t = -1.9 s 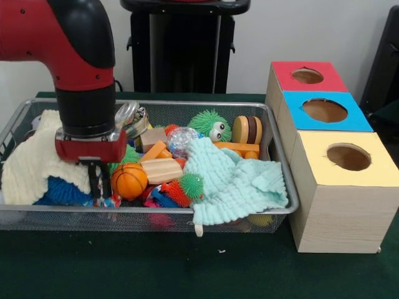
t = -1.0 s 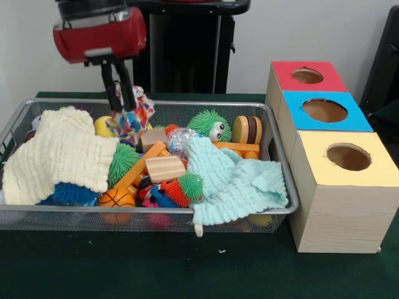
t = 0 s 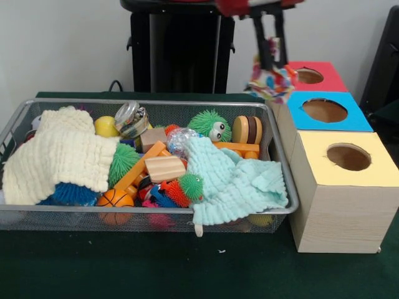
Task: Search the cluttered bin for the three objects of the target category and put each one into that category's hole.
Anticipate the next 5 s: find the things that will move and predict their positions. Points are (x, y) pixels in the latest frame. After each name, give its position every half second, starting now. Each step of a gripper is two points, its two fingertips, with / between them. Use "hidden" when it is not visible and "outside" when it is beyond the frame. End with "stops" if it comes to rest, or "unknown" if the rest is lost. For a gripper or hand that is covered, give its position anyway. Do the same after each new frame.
crumpled multicoloured paper ball: (272, 76) (312, 91) (326, 107) (299, 119) (299, 117) (312, 115) (308, 124) (299, 131) (303, 131) (316, 130) (314, 130)
gripper: (274, 69)/(274, 69) (337, 81)/(337, 81) (331, 102)/(331, 102) (299, 112)/(299, 112) (299, 108)/(299, 108) (317, 106)/(317, 106) (311, 115)/(311, 115) (301, 125)/(301, 125) (306, 123)/(306, 123) (321, 120)/(321, 120) (319, 120)/(319, 120)

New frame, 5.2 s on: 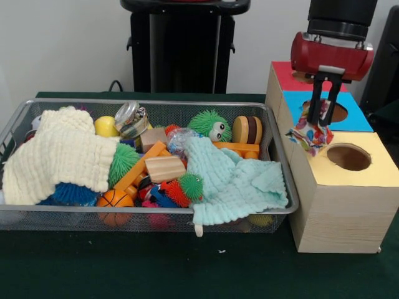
crumpled multicoloured paper ball: (310, 131) (313, 132) (319, 132) (329, 131) (346, 132) (362, 138) (352, 144) (348, 149) stops
gripper: (313, 123)/(313, 123) (315, 129)/(315, 129) (329, 129)/(329, 129) (340, 129)/(340, 129) (361, 130)/(361, 130) (370, 129)/(370, 129) (356, 136)/(356, 136) (350, 149)/(350, 149) (345, 155)/(345, 155) (333, 160)/(333, 160) (339, 163)/(324, 161)

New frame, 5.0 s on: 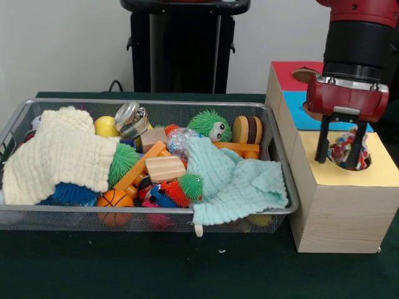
gripper: (339, 163)/(324, 161) (345, 165)/(317, 160) (346, 158)/(319, 153) (354, 133)/(326, 129) (369, 130)/(339, 126) (370, 129)/(340, 125) (367, 126)/(344, 123) (358, 119)/(358, 119) (362, 116)/(362, 116) (342, 119)/(342, 119) (325, 122)/(325, 122)

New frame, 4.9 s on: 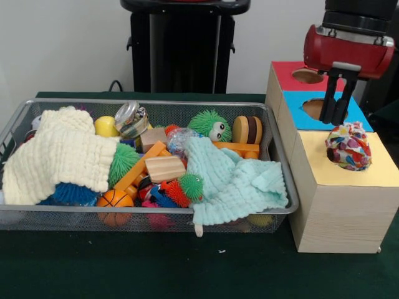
crumpled multicoloured paper ball: (349, 147) (349, 147) (349, 147) (349, 147) (349, 148) (348, 148) (345, 147) (342, 145) (342, 142) (345, 141) (347, 142)
gripper: (326, 121)/(326, 121) (331, 125)/(331, 125) (338, 125)/(338, 125) (341, 124)/(341, 124) (343, 127)/(343, 127) (343, 133)/(343, 133) (331, 139)/(331, 139) (326, 140)/(326, 140) (326, 130)/(326, 130) (332, 120)/(332, 120) (342, 116)/(342, 116)

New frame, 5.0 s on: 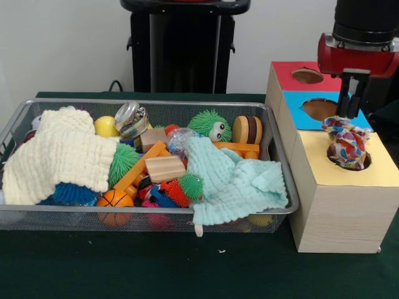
gripper: (342, 116)/(342, 116) (343, 118)/(343, 118) (344, 130)/(344, 130) (348, 134)/(348, 134) (349, 134)/(349, 134) (343, 139)/(343, 139) (332, 149)/(332, 149) (335, 143)/(335, 143) (344, 138)/(344, 138) (351, 146)/(351, 146) (350, 160)/(350, 160)

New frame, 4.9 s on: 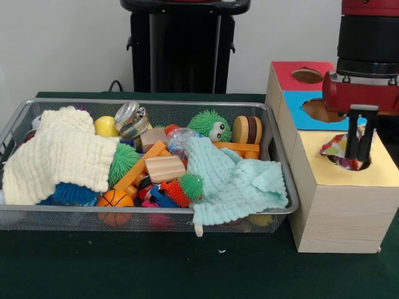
gripper: (351, 159)/(351, 159) (339, 170)/(339, 170) (332, 172)/(332, 172) (332, 173)/(332, 173) (332, 172)/(332, 172) (342, 171)/(342, 171) (344, 167)/(344, 167) (347, 159)/(347, 159) (360, 137)/(360, 137) (350, 119)/(350, 119) (334, 118)/(334, 118)

